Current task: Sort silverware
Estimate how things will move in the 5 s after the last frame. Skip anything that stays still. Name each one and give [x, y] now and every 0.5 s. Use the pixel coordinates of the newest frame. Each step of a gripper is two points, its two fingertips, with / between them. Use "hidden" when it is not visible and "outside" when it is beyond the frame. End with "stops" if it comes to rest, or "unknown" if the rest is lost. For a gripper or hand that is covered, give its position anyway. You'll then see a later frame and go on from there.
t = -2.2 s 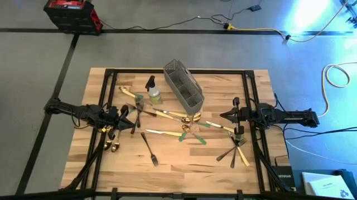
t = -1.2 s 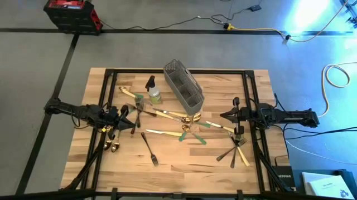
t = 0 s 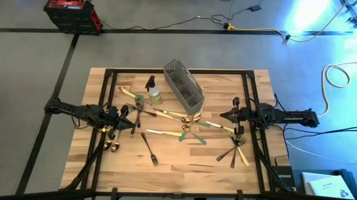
robot's left gripper: [136, 126]/[136, 126] [136, 126]/[136, 126] [136, 126]/[136, 126] [136, 126]/[136, 126] [136, 126]/[136, 126] [136, 126]/[136, 126] [136, 126]/[136, 126] [137, 123]/[137, 123] [137, 122]/[137, 122] [137, 119]/[136, 124] [146, 118]/[142, 131]

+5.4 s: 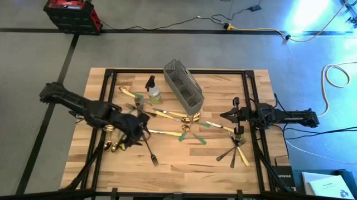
robot's left gripper: [151, 134]/[143, 143] [158, 143]/[149, 150] [157, 144]/[149, 151] [155, 144]/[146, 150] [156, 145]/[148, 151] [154, 148]/[148, 151] [152, 150]/[151, 151] [152, 150]/[151, 150] [151, 150]/[150, 150] [152, 151]/[152, 151] [156, 152]/[156, 152]

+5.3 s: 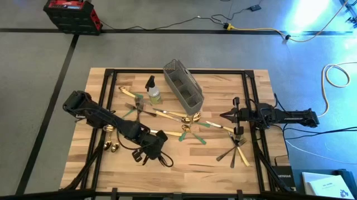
dark metal fork: [157, 150] [168, 137] [180, 125] [189, 108] [194, 100] [195, 97] [195, 98] [198, 98] [197, 100] stops
robot's left gripper: [157, 151]/[157, 151] [167, 142]/[167, 142] [186, 124]/[186, 124] [198, 105]/[198, 105] [200, 93]/[200, 93] [199, 95]/[199, 95] [198, 97]/[198, 97] [198, 97]/[198, 99] [197, 97]/[198, 100] [198, 97]/[199, 101] [186, 122]/[186, 126]

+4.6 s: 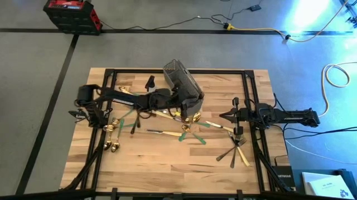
dark metal fork: [137, 118] [137, 118] [137, 118] [137, 118] [137, 118] [138, 118] [138, 119] [139, 122] [140, 124] [142, 129] [143, 131]
dark metal fork: [138, 112] [138, 112] [138, 112] [138, 112] [138, 112] [138, 112] [139, 113] [140, 115] [140, 117] [143, 121] [144, 124]
dark metal fork: [141, 110] [141, 110] [141, 110] [141, 110] [141, 110] [141, 110] [141, 111] [142, 113] [142, 115] [146, 119] [148, 121]
robot's left gripper: [197, 99]/[198, 103] [182, 124]/[182, 129] [155, 115]/[156, 118] [140, 114]/[142, 117] [136, 116]/[139, 118] [136, 114]/[138, 117] [137, 115]/[139, 118] [136, 117]/[138, 119] [139, 122]/[139, 122] [143, 129]/[143, 129] [144, 129]/[144, 130]

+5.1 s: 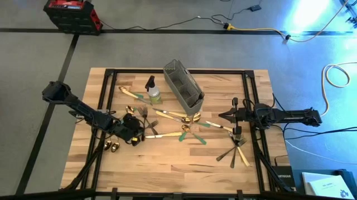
robot's left gripper: [144, 129]/[144, 130] [144, 126]/[145, 132] [140, 127]/[141, 133] [139, 134]/[139, 140] [142, 126]/[143, 133] [144, 121]/[142, 127] [146, 119]/[145, 126] [147, 120]/[146, 124] [146, 123]/[145, 125] [146, 124]/[146, 125] [149, 119]/[149, 119]

